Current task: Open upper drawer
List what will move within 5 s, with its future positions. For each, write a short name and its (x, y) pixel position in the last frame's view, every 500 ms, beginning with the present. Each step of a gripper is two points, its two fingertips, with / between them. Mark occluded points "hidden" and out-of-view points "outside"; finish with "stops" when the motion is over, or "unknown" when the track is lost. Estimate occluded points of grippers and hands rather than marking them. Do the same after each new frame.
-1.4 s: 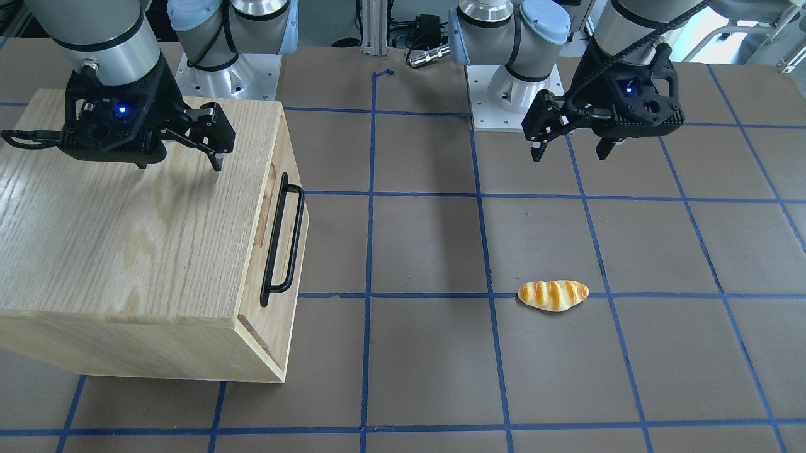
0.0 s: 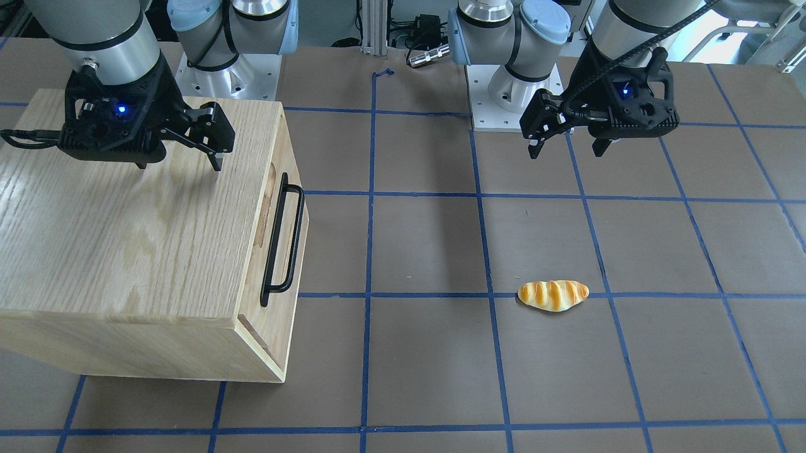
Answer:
robot's left gripper: (594, 152)/(535, 154) (594, 144)/(536, 147) (590, 153)/(531, 154) (577, 171)/(517, 171) (529, 196)/(470, 195) (452, 211)/(392, 208) (390, 223)/(330, 219) (361, 233)/(302, 230) (347, 237)/(289, 235) (346, 241)/(288, 238) (346, 249)/(289, 247)

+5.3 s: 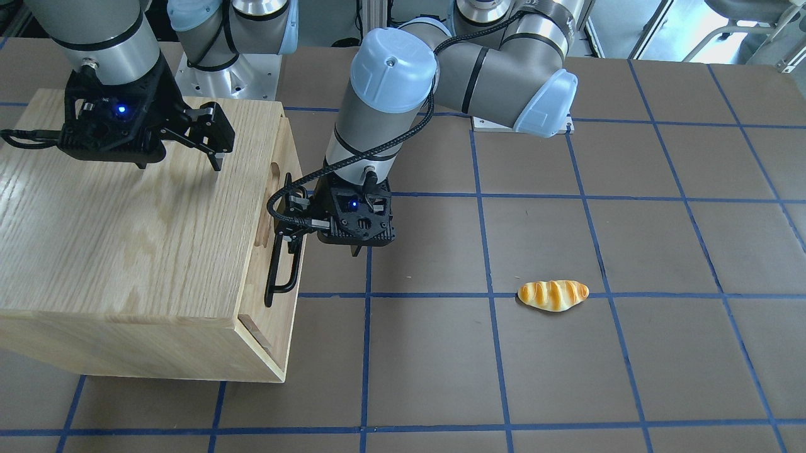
wooden upper drawer with black handle: (275, 237) (277, 237) (280, 237) (284, 238) (290, 240) (296, 241) (301, 242) (307, 243) (312, 244) stops
robot's left gripper: (351, 252)/(294, 250) (356, 255)/(299, 253) (363, 260)/(306, 259) (379, 269)/(321, 269) (389, 271)/(331, 273) (402, 273)/(344, 276) (410, 275)/(352, 278) (417, 276)/(358, 279) (439, 273)/(382, 279) (444, 271)/(387, 276) (447, 268)/(389, 274)

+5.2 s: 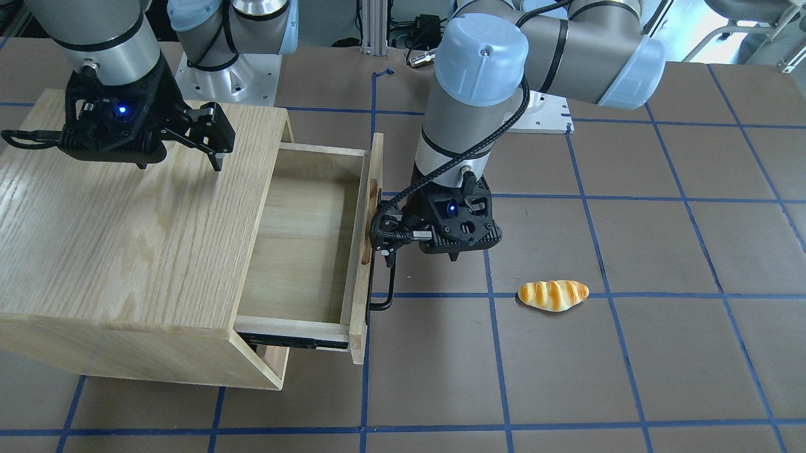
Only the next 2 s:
robot's left gripper: (449, 257)/(391, 263) (493, 223)/(430, 231) (591, 204)/(529, 212) (632, 180)/(571, 188) (625, 174)/(565, 180)

